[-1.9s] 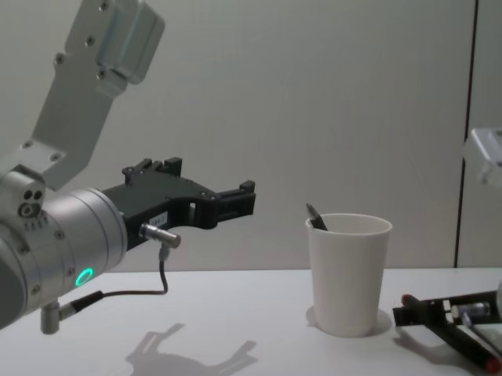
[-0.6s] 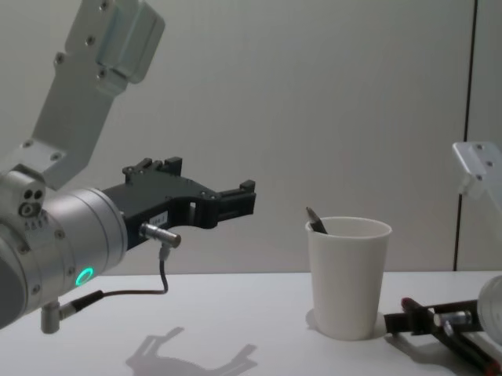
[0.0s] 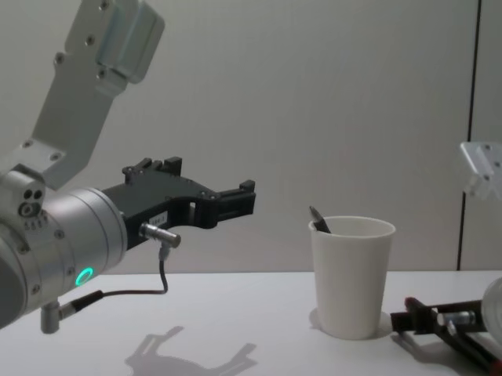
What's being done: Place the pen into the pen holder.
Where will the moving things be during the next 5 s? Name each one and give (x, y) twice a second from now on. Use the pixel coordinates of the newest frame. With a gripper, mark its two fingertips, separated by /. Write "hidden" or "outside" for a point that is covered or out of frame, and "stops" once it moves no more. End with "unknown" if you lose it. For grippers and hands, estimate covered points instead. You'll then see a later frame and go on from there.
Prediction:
black marker with red ends: (451, 334) (451, 334) (451, 334) (451, 334) (450, 333) (445, 310) (438, 255) (431, 185) (415, 143) (391, 120) (369, 111)
right gripper: (395, 322)/(450, 314) (400, 321)/(447, 314) (406, 319)/(444, 313) (417, 317)/(436, 313) (421, 318)/(437, 313) (420, 296)/(435, 291) (413, 243)/(431, 237) (407, 173)/(428, 166) (392, 130)/(413, 122) (369, 108)/(389, 98) (348, 99)/(368, 88)

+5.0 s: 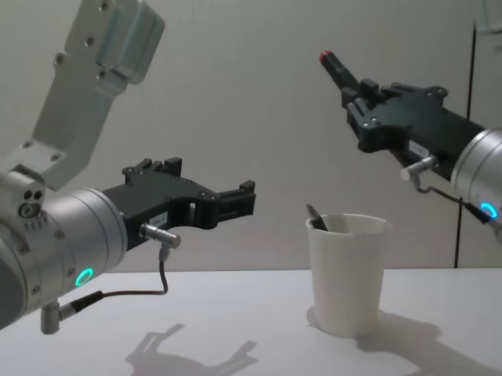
black marker with red ends: (369, 111) (354, 127) (345, 145) (338, 153) (333, 166) (338, 197) (342, 228) (344, 247) stops
right gripper: (348, 99)/(368, 88) (333, 114)/(351, 103) (325, 131)/(343, 121) (318, 139)/(336, 129) (312, 146)/(333, 135) (309, 149)/(345, 133) (306, 153)/(358, 131) (324, 152)/(387, 131) (363, 149)/(430, 135) (388, 159)/(457, 147) (410, 177)/(480, 167)

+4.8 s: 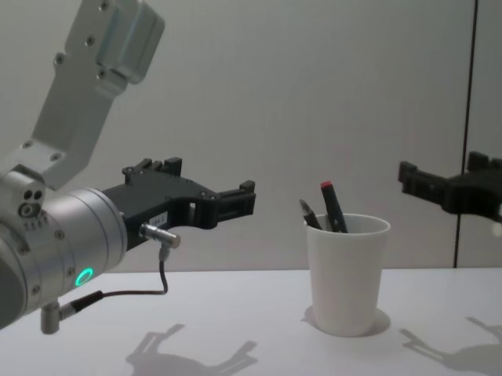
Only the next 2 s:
right gripper: (406, 172)/(477, 161) (417, 185)/(486, 174) (427, 198)/(495, 187) (435, 208)/(500, 197) (435, 208)/(500, 197)

